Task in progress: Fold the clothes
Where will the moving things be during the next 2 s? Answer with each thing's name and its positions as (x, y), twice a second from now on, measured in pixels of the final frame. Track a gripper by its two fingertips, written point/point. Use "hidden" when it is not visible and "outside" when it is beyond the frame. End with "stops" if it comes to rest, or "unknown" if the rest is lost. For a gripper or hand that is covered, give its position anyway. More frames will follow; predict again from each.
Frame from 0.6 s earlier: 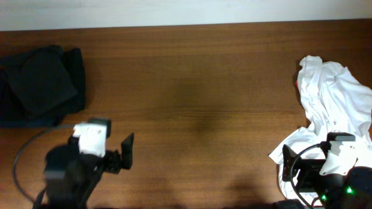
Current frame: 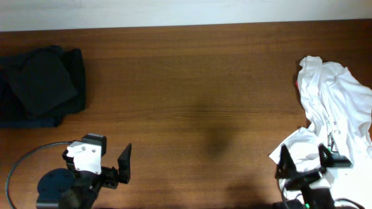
robot's left gripper: (94, 139)/(130, 145) (94, 139)/(130, 145) (92, 140)/(128, 145) (100, 132)/(131, 133) (100, 132)/(131, 133)
robot's right gripper: (283, 147)/(319, 147) (269, 125)/(300, 127) stops

